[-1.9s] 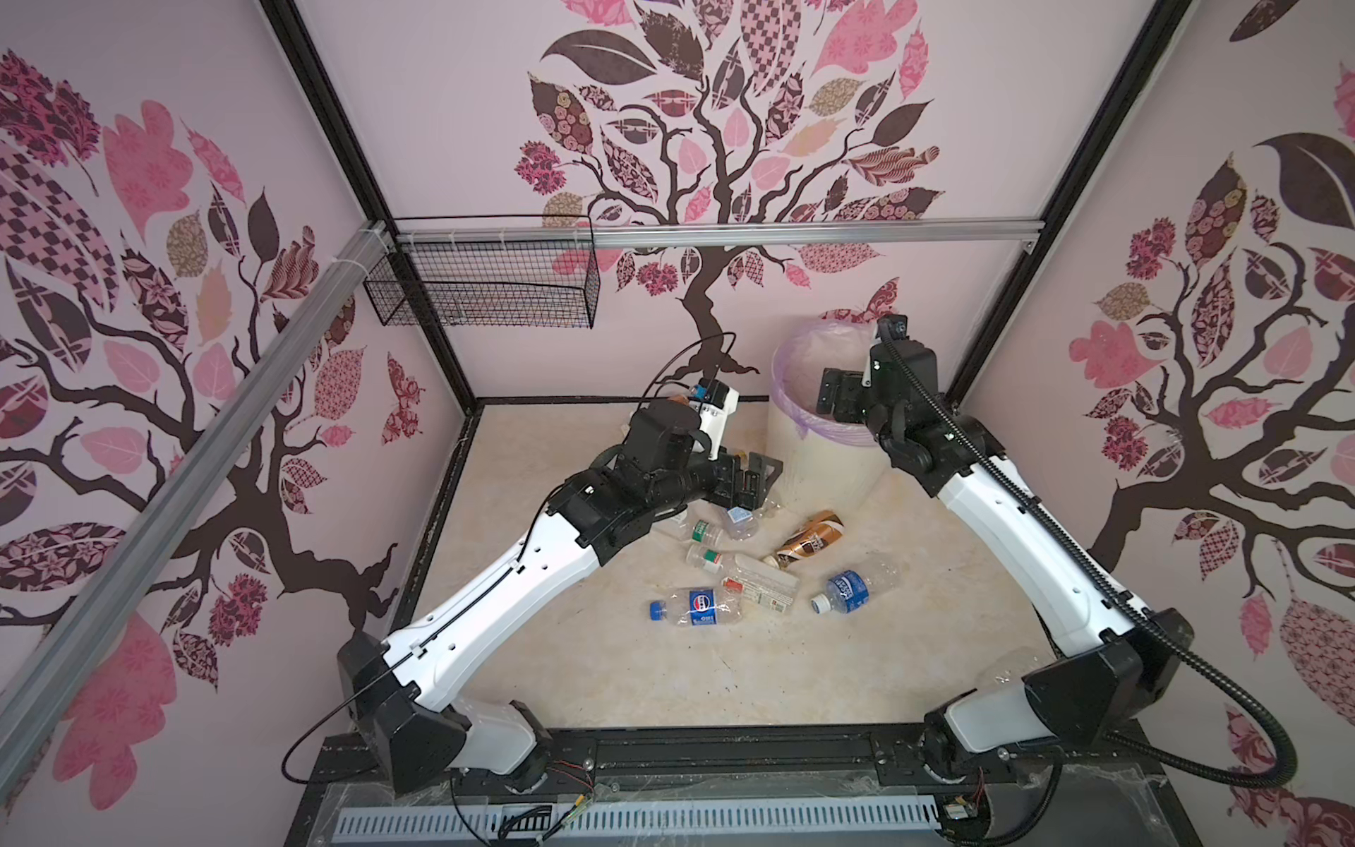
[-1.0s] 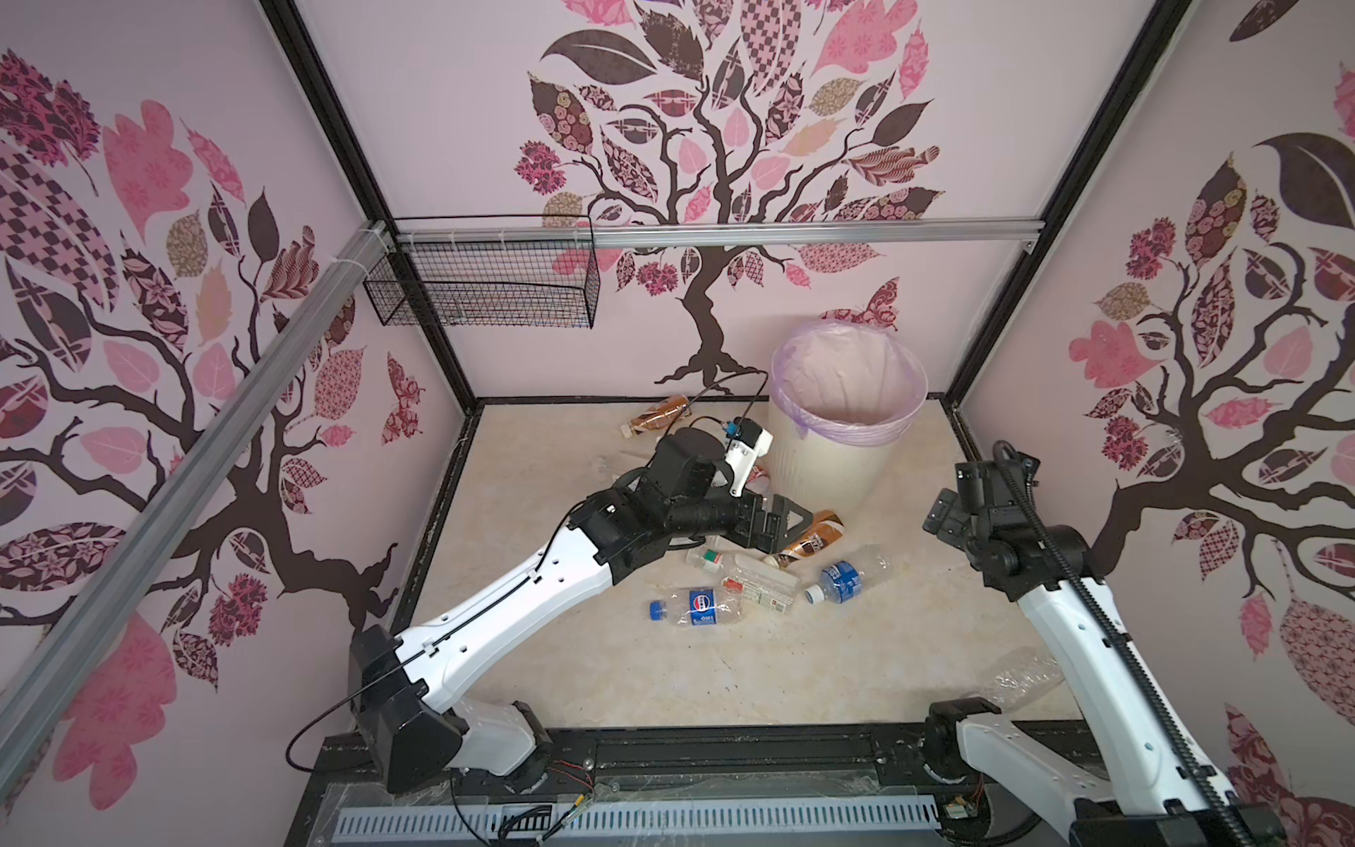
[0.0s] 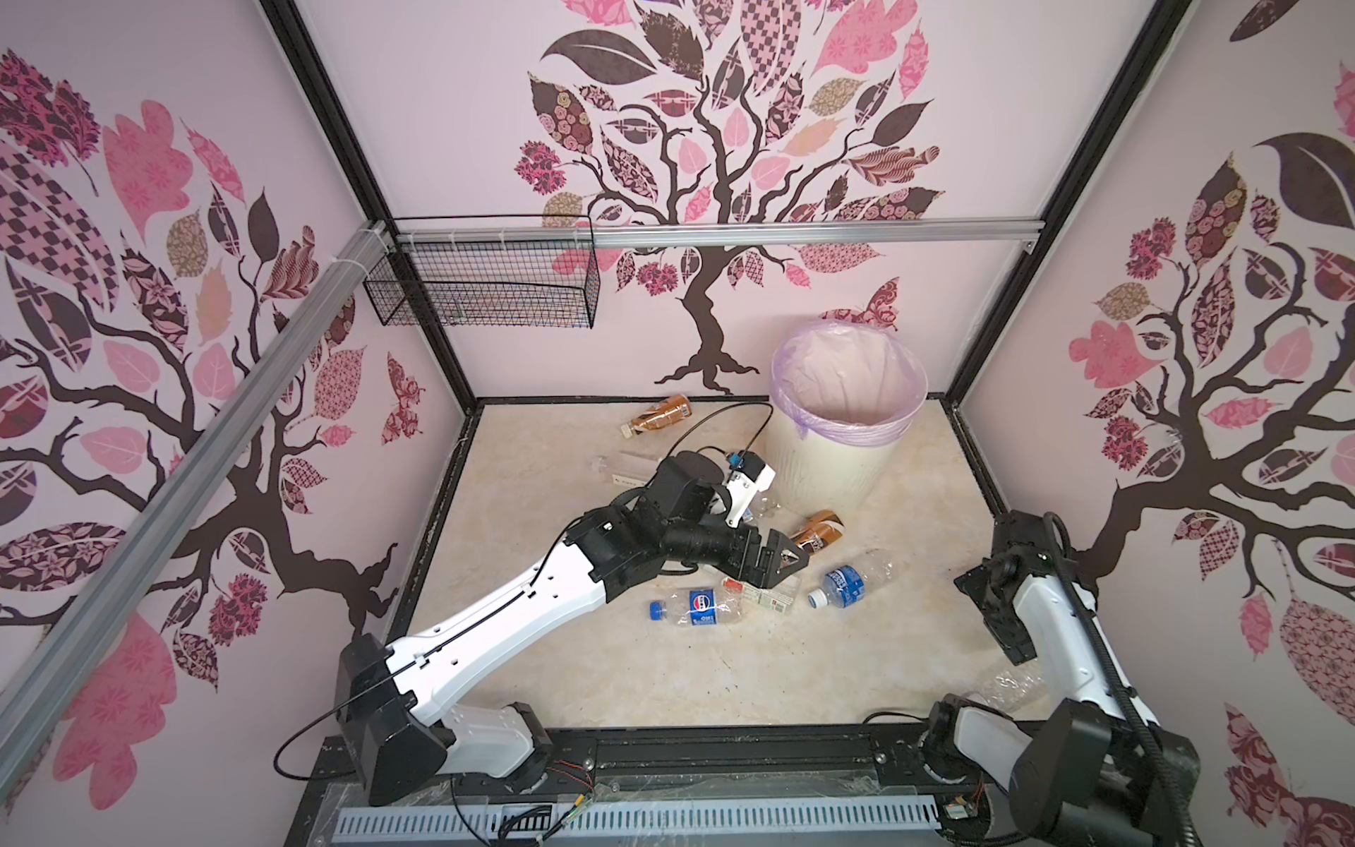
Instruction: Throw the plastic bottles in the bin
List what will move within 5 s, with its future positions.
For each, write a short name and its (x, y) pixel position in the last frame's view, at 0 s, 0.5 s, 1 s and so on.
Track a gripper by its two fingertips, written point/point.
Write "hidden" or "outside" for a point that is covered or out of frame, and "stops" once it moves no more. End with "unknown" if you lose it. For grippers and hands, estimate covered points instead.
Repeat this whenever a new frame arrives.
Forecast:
robot's right gripper: (978, 597)/(1018, 651) (1005, 618)/(1038, 676) (1008, 622)/(1040, 679) (1005, 623)/(1038, 680) (1001, 619)/(1035, 675) (1006, 610)/(1043, 666) (1011, 609)/(1050, 664) (1022, 611)/(1061, 666) (1013, 617)/(1053, 670) (1007, 614)/(1048, 666) (970, 597)/(1008, 647)

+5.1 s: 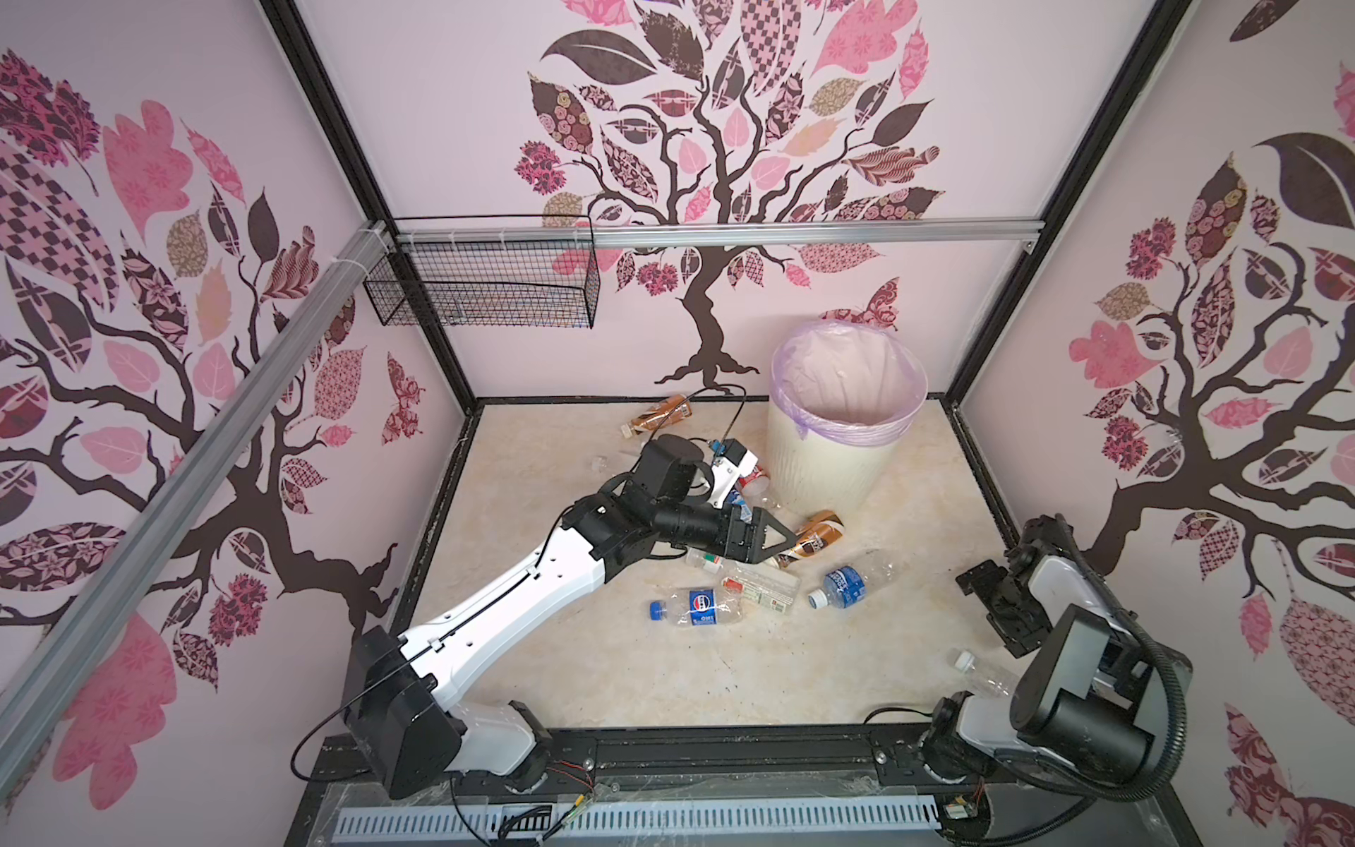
robot's left gripper: (754, 533)/(794, 542) (754, 533)/(794, 541) (754, 534)/(794, 542) (769, 552)/(811, 568) (771, 564)/(814, 584) (772, 573)/(818, 592) (763, 586)/(811, 607) (772, 589)/(823, 613) stops
robot's right gripper: (968, 594)/(1006, 644) (979, 565)/(1017, 615) (957, 556)/(1007, 595) (934, 546)/(985, 581) (940, 548)/(987, 588) (947, 567)/(989, 616) (952, 597)/(979, 656) (940, 626)/(958, 687) (936, 633)/(953, 692) (934, 618)/(958, 673) (937, 571)/(967, 625)

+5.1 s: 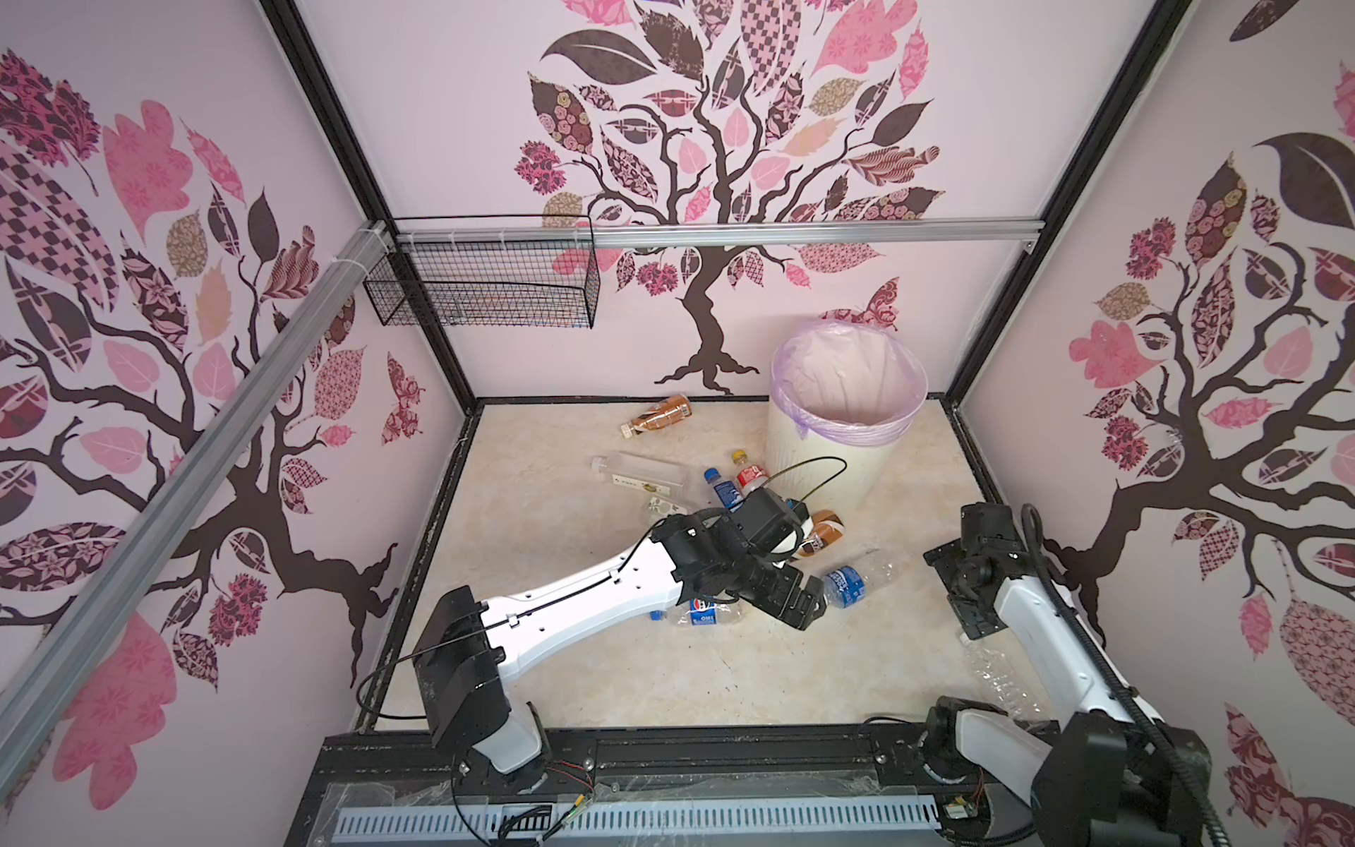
robot's left gripper: (770, 585)/(822, 611) (771, 580)/(822, 608) (771, 580)/(822, 608) (771, 579)/(822, 607) (773, 577)/(825, 606) (768, 580)/(818, 610) (760, 585)/(810, 617) (756, 592)/(804, 626) (752, 594)/(800, 630) stops
robot's right gripper: (940, 566)/(971, 620) (945, 575)/(981, 627) (945, 591)/(982, 644) (940, 598)/(977, 649) (945, 582)/(982, 634) (952, 619)/(961, 679) (968, 633)/(963, 690) (992, 634)/(978, 688) stops

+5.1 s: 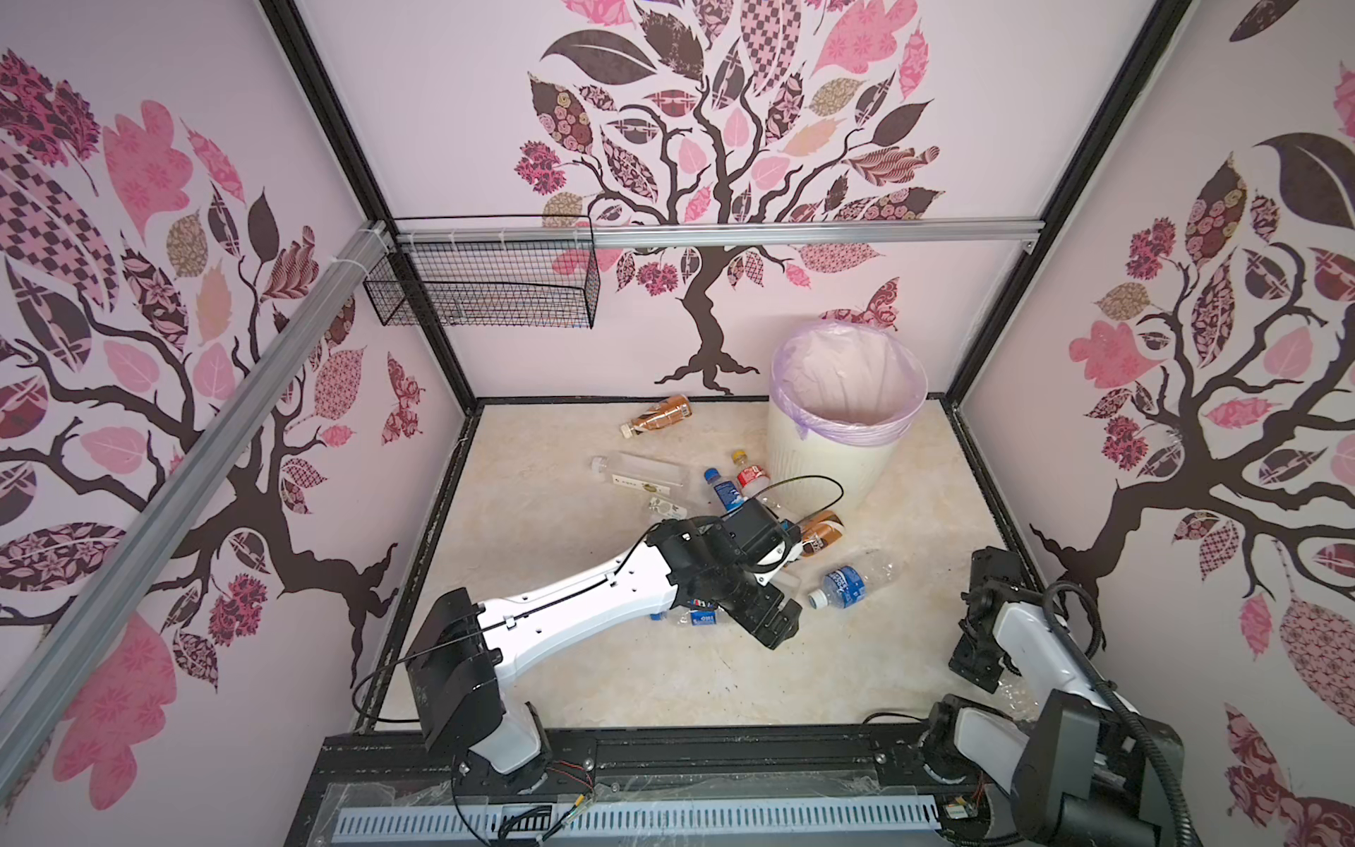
clear unlabeled plastic bottle: (1014, 692) (1018, 690) (1027, 684) hidden hidden hidden (1027, 411) (999, 197) (851, 363) hidden hidden
robot's left gripper: (747, 594)/(793, 632) (746, 593)/(791, 630) (744, 591)/(790, 627) (743, 589)/(789, 624) (742, 587)/(789, 622) (739, 562)/(787, 591) (716, 524)/(767, 542) (672, 465)/(725, 472) (670, 465)/(723, 470) (621, 474)/(674, 466) (578, 497)/(617, 460)
robot's right gripper: (996, 639)/(975, 680) (994, 645)/(979, 675) (993, 644)/(982, 666) (989, 638)/(981, 656) (986, 630)/(979, 648) (961, 594)/(961, 613) (966, 423)/(973, 441) (933, 256)/(948, 266) (858, 319)/(898, 333) (841, 295)/(896, 301) (708, 420)/(760, 382)

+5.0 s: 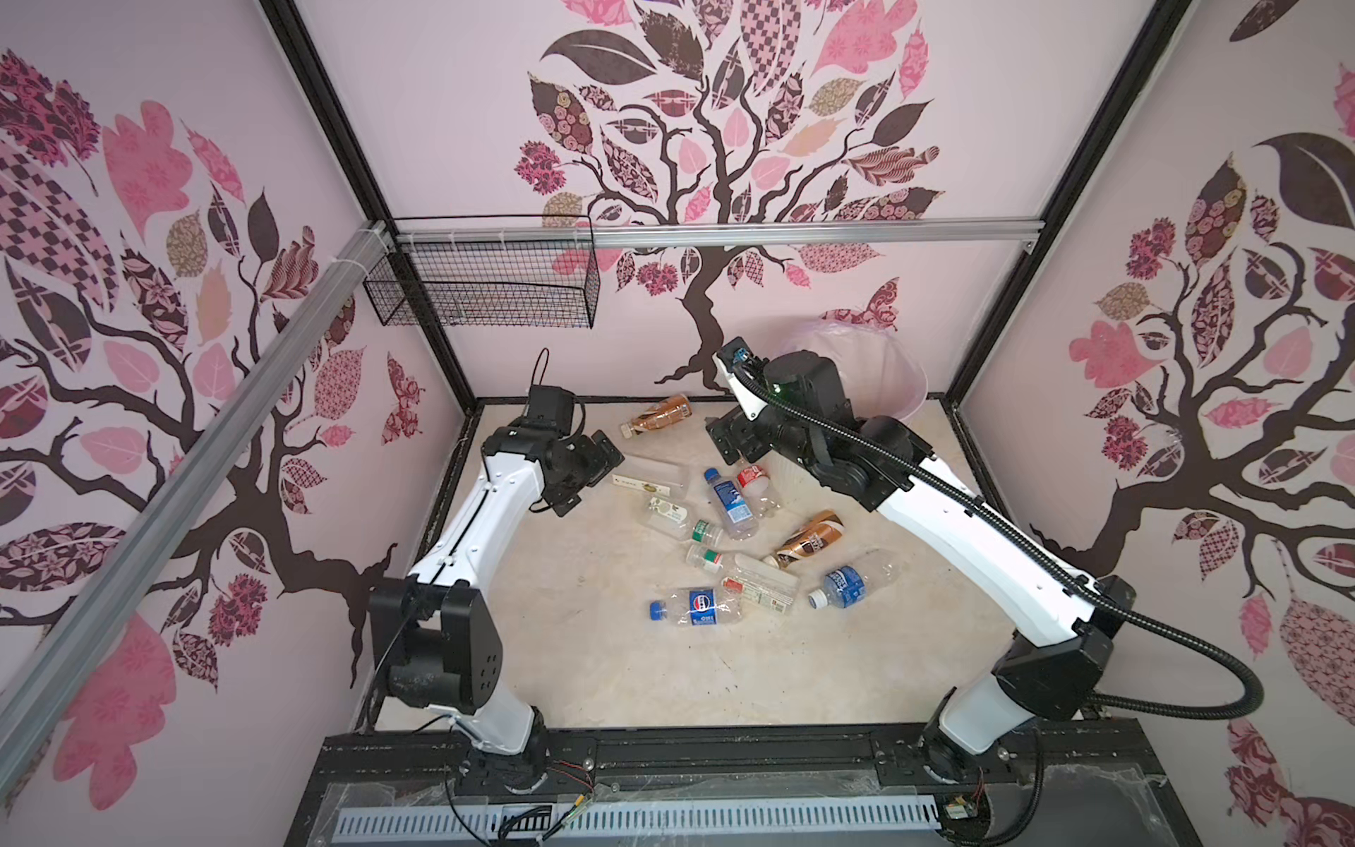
square clear bottle with white label: (641, 470) (641, 470) (641, 470) (641, 467) (640, 460) (662, 406) (676, 381) (680, 371) (707, 345) (879, 216) hidden
robot's left gripper: (578, 497)/(617, 460) (597, 495)/(621, 453) (613, 478)/(633, 441) (616, 475)/(628, 453) (612, 462)/(626, 441) (636, 385)/(654, 368) (657, 372)/(674, 360) (660, 369)/(678, 356) (638, 375)/(670, 349) (616, 350)/(661, 334) (628, 390)/(675, 380)
robot's right gripper: (708, 420)/(760, 382) (719, 427)/(770, 386) (720, 433)/(769, 391) (722, 431)/(772, 391) (711, 432)/(759, 396) (698, 424)/(745, 393) (686, 410)/(728, 383) (678, 414)/(700, 401) (709, 393)/(732, 383) (850, 279)/(887, 273) (832, 340)/(892, 334)

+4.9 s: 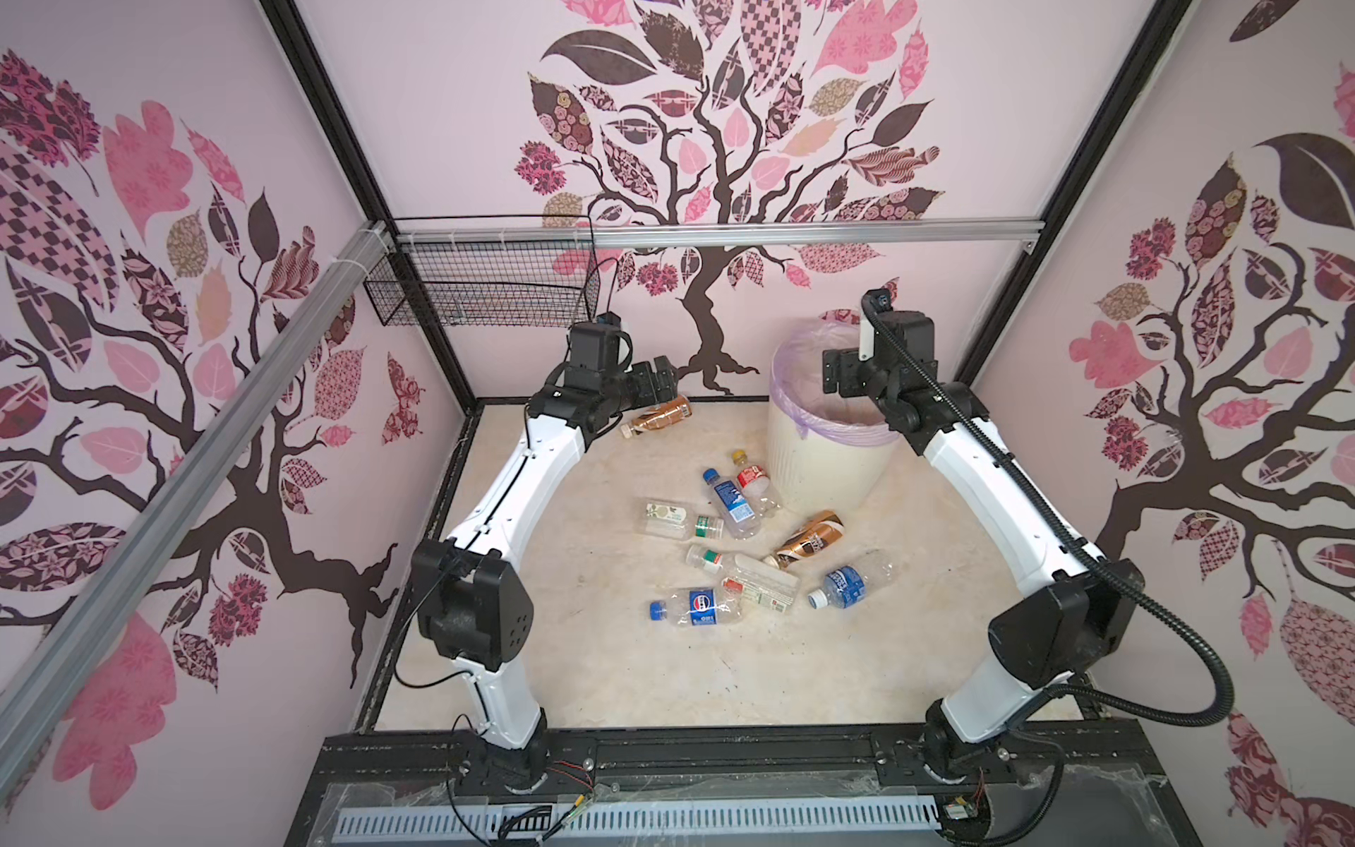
brown coffee bottle: (656, 415) (656, 415) (657, 415) (658, 415) (658, 415) (660, 415) (665, 412) (666, 409) (672, 402) (689, 380) (699, 366)
robot's left gripper: (628, 385)/(675, 372) (636, 403)/(681, 404) (635, 410)/(675, 424) (607, 401)/(648, 411) (617, 414)/(654, 424) (616, 414)/(651, 428) (619, 422)/(649, 435) (628, 425)/(645, 433) (640, 425)/(652, 431) (655, 405)/(669, 407) (685, 412)/(699, 415)
robot's right gripper: (828, 356)/(887, 349) (825, 326)/(885, 322) (800, 347)/(854, 343) (803, 341)/(858, 337) (804, 338)/(858, 336) (813, 334)/(869, 333) (818, 333)/(875, 333) (818, 332)/(875, 332) (816, 336)/(870, 339) (783, 348)/(827, 358) (732, 361)/(766, 376)

